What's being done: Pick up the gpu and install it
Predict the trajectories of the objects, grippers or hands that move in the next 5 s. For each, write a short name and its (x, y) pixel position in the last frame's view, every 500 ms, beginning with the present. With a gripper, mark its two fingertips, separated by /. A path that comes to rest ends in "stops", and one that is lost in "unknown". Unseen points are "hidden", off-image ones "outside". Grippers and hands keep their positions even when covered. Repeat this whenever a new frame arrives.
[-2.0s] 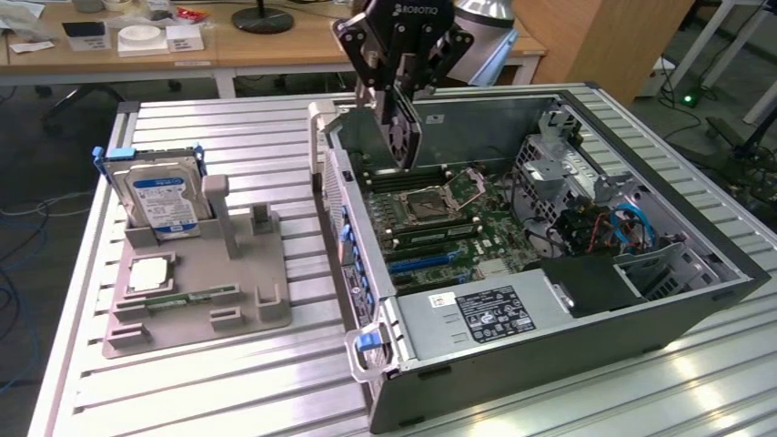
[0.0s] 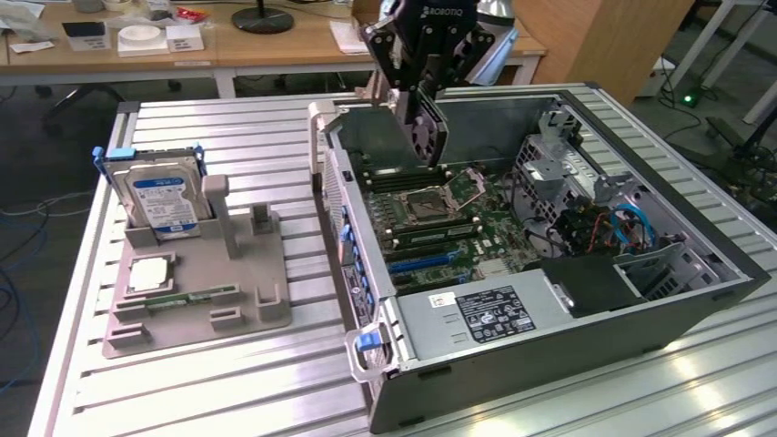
graphics card: (413, 113) (421, 113) (427, 113) (431, 114) (438, 114) (447, 115) (456, 115) (467, 117) (474, 117) stops
gripper: (419, 121)/(405, 122) (428, 120)/(414, 122) (433, 122)/(419, 123) (435, 123)/(421, 124) (442, 124)/(429, 125) (453, 125)/(439, 126) (463, 125)/(449, 126) (474, 125)/(461, 126) (482, 126)/(469, 127) (488, 127)/(476, 128) (489, 127)/(477, 128)

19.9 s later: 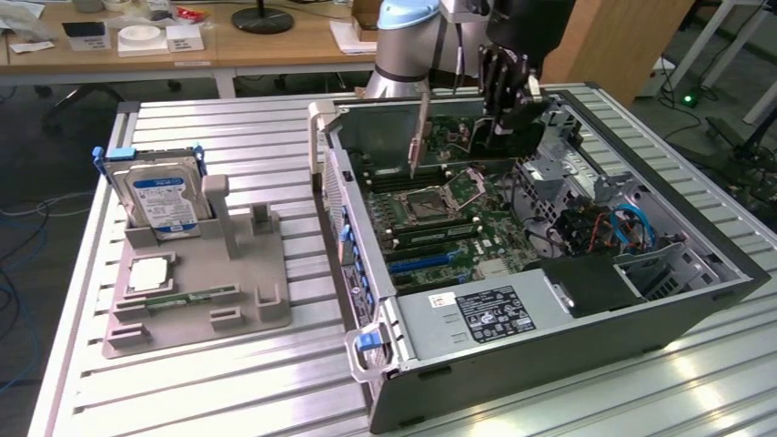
graphics card: (477, 137) (477, 139) (477, 141) (477, 142) (477, 145) (477, 147) (477, 149) (477, 151) stops
gripper: (487, 139)/(492, 148) (486, 140)/(492, 149) (485, 141)/(492, 149) (485, 142)/(492, 151) (485, 144)/(492, 153) (485, 146)/(492, 155) (486, 148)/(493, 157) (486, 150)/(492, 159) stops

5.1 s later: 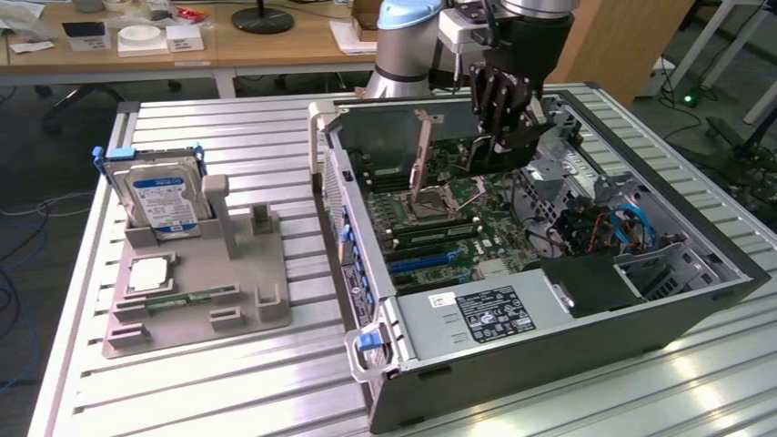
graphics card: (475, 157) (473, 160) (471, 165) (469, 169) (467, 173) (464, 178) (461, 182) (459, 186) (455, 190) (450, 194) (449, 199)
gripper: (484, 156)/(490, 165) (482, 159)/(488, 168) (480, 164)/(486, 173) (478, 167)/(484, 176) (479, 172)/(485, 181) (481, 177)/(487, 186) (474, 181)/(480, 191) (472, 184)/(478, 193) (468, 188)/(474, 198) (465, 192)/(470, 201) (460, 196)/(465, 205)

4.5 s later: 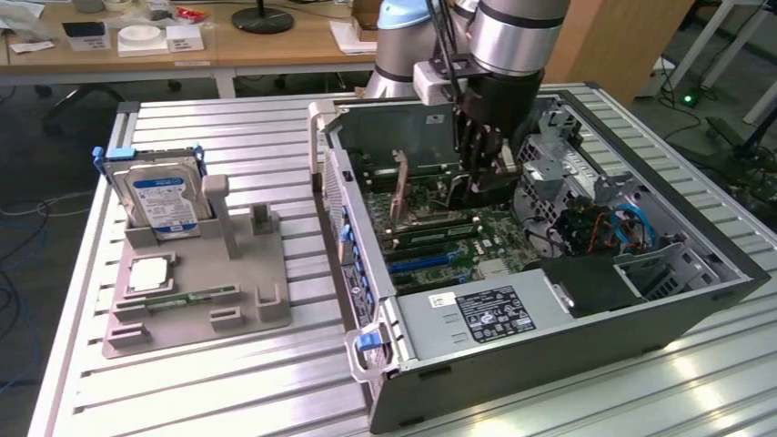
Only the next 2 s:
graphics card: (450, 194) (449, 199) (448, 203) (447, 207) (447, 210)
gripper: (465, 192)/(470, 201) (460, 196)/(465, 205) (462, 203)/(467, 213) (461, 207)/(466, 217) (459, 209)/(464, 219)

